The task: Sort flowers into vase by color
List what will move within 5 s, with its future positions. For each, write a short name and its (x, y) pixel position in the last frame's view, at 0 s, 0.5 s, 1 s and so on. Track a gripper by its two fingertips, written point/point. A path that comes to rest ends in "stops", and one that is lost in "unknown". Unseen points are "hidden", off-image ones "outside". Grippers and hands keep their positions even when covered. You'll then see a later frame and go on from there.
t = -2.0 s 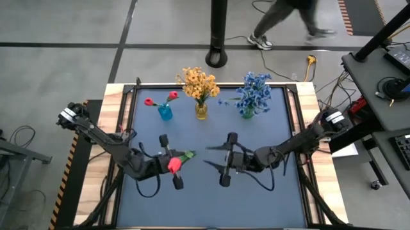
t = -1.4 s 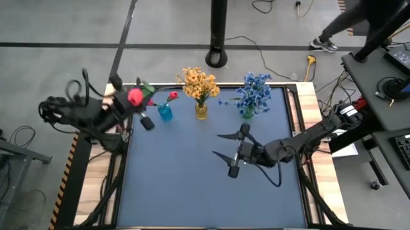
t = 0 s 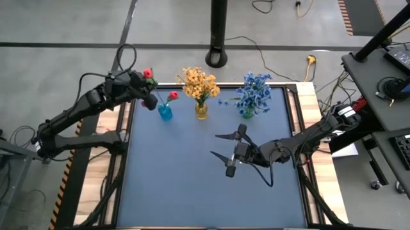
red tulip with green leaves: (152, 82) (150, 82) (151, 81) (156, 82) (158, 85) (159, 86) (167, 94) stops
robot's left gripper: (158, 84)/(158, 84) (156, 82)/(156, 82) (156, 83)/(156, 83) (160, 84)/(160, 84) (161, 87)/(161, 88) (160, 86)/(162, 88) (154, 85)/(160, 91) (149, 75)/(154, 83) (159, 103)/(160, 113) (146, 168)/(143, 180) (157, 183)/(157, 191)
robot's right gripper: (211, 150)/(215, 136) (211, 150)/(215, 136) (211, 150)/(215, 135) (210, 150)/(215, 135) (210, 150)/(215, 135) (210, 150)/(215, 135) (210, 150)/(215, 135) (212, 148)/(217, 132) (223, 158)/(226, 140) (241, 170)/(240, 153) (235, 164)/(234, 150)

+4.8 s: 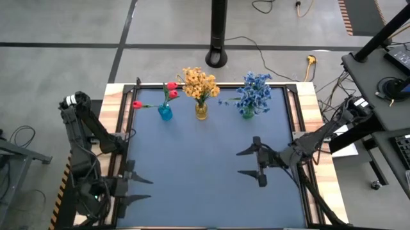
robot's left gripper: (152, 185)/(150, 197) (166, 176)/(166, 177) (158, 169)/(158, 169) (155, 158)/(155, 158) (158, 149)/(158, 149) (155, 128)/(155, 128) stops
robot's right gripper: (238, 171)/(236, 155) (235, 161)/(233, 147) (241, 154)/(238, 140) (250, 138)/(250, 125) (261, 137)/(261, 123) (262, 120)/(265, 110) (262, 118)/(265, 108) (262, 118)/(265, 109) (257, 130)/(258, 119) (258, 136)/(258, 124) (260, 138)/(259, 128)

